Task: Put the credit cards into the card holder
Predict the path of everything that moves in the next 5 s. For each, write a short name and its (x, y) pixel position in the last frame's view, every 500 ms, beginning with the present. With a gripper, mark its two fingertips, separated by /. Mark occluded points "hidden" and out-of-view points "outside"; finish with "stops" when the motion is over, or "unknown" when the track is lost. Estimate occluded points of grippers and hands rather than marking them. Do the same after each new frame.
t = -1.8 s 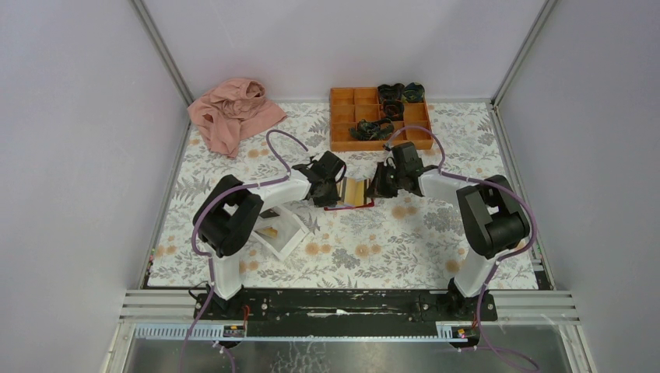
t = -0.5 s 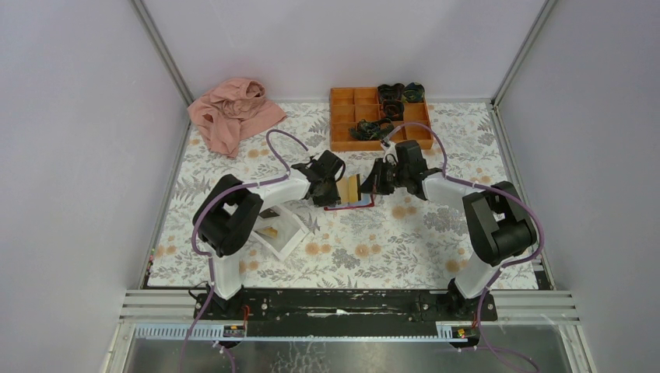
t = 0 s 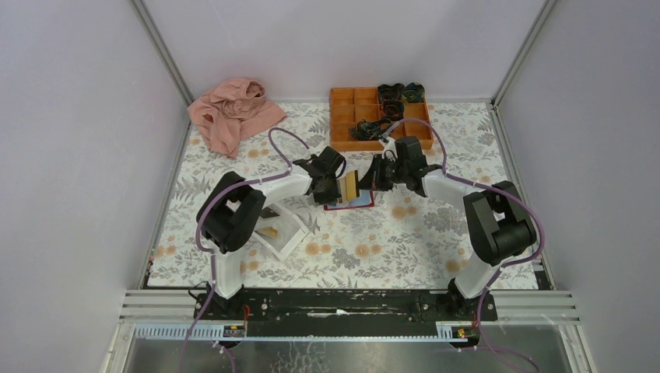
gold card with black stripe: (351, 184) (363, 175) (359, 178) (356, 181) stops
robot's left gripper: (333, 202)/(333, 202) (334, 202)/(334, 202) (334, 202)/(334, 202) (334, 202)/(334, 202) (339, 199)/(339, 199) (341, 199)/(341, 199) (339, 195)/(339, 195) (333, 193)/(333, 193) (338, 191)/(338, 191) (339, 190)/(339, 190) (345, 191)/(345, 191)
robot's right gripper: (357, 186)/(357, 186) (368, 177)/(368, 177) (366, 186)/(366, 186) (362, 187)/(362, 187) (361, 186)/(361, 186) stops

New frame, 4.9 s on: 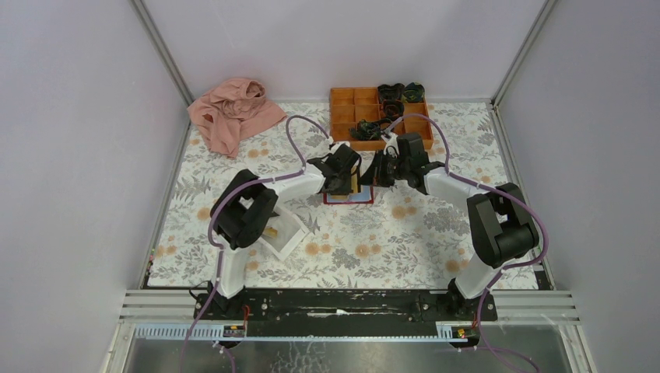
robot's left gripper: (344, 191)/(344, 191) (343, 193)/(343, 193) (327, 188)/(327, 188) (329, 192)/(329, 192) (334, 195)/(334, 195) stops

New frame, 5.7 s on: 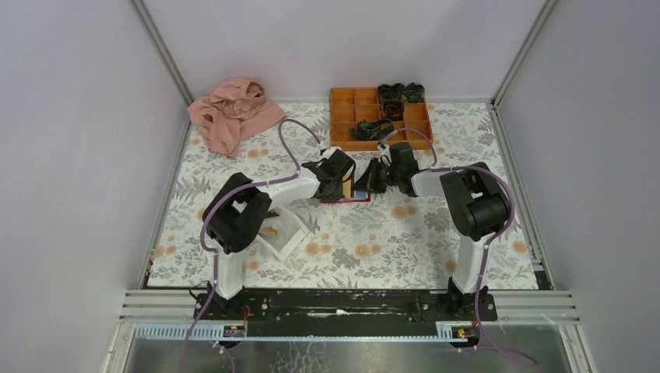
robot's left gripper: (333, 196)/(333, 196) (333, 196)/(333, 196) (333, 196)/(333, 196) (332, 196)/(332, 196) (332, 197)/(332, 197) (332, 197)/(332, 197) (332, 197)/(332, 197) (324, 197)/(326, 197) (309, 189)/(315, 189) stops

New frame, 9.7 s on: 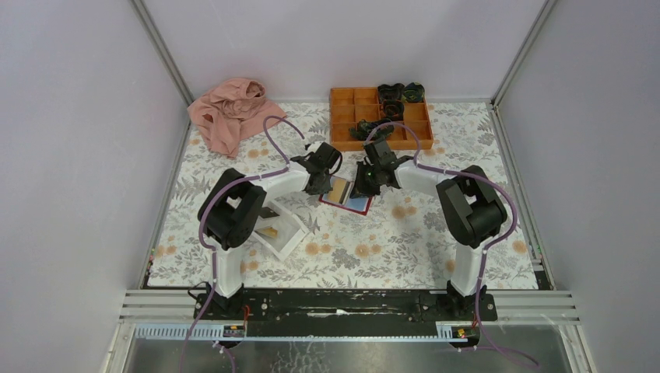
red card holder: (347, 196) (348, 193) (349, 191) (358, 191) (360, 191) (359, 190) (357, 189) stops
robot's left gripper: (321, 192)/(322, 191) (322, 192)/(323, 192) (324, 193)/(325, 193) (338, 202)/(338, 202) stops
robot's right gripper: (351, 196)/(351, 196) (349, 194)/(349, 194) (347, 192)/(347, 192) (352, 188)/(357, 188) (378, 170)/(388, 172) (376, 191)/(389, 196) (368, 185)/(380, 192) (363, 182)/(374, 190) (361, 184)/(369, 192) (368, 190)/(373, 195) (370, 183)/(376, 189)

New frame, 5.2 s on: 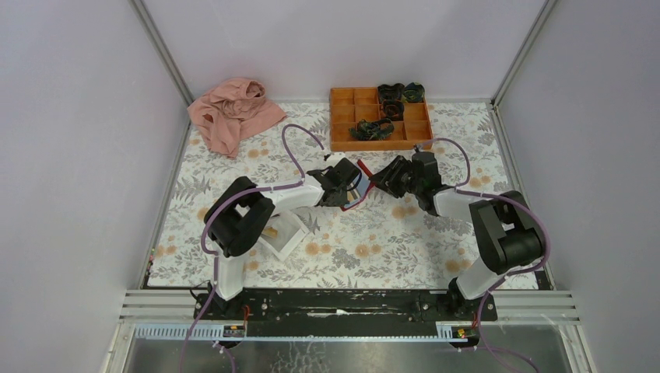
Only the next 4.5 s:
red card holder: (355, 186) (353, 189) (351, 191) (350, 192) (349, 193) (348, 197) (343, 207) stops
robot's left gripper: (339, 203)/(339, 203) (339, 203)/(339, 203) (339, 203)/(339, 203) (339, 203)/(339, 203) (339, 203)/(339, 203) (338, 204)/(338, 204) (330, 215)/(331, 215) (324, 217)/(328, 217) (318, 214)/(328, 214) (319, 215)/(330, 214)
robot's right gripper: (370, 178)/(376, 184) (365, 183)/(371, 188) (356, 178)/(364, 182) (352, 182)/(360, 185) (348, 183)/(356, 187) (343, 189)/(350, 193) (343, 201)/(352, 205) stops

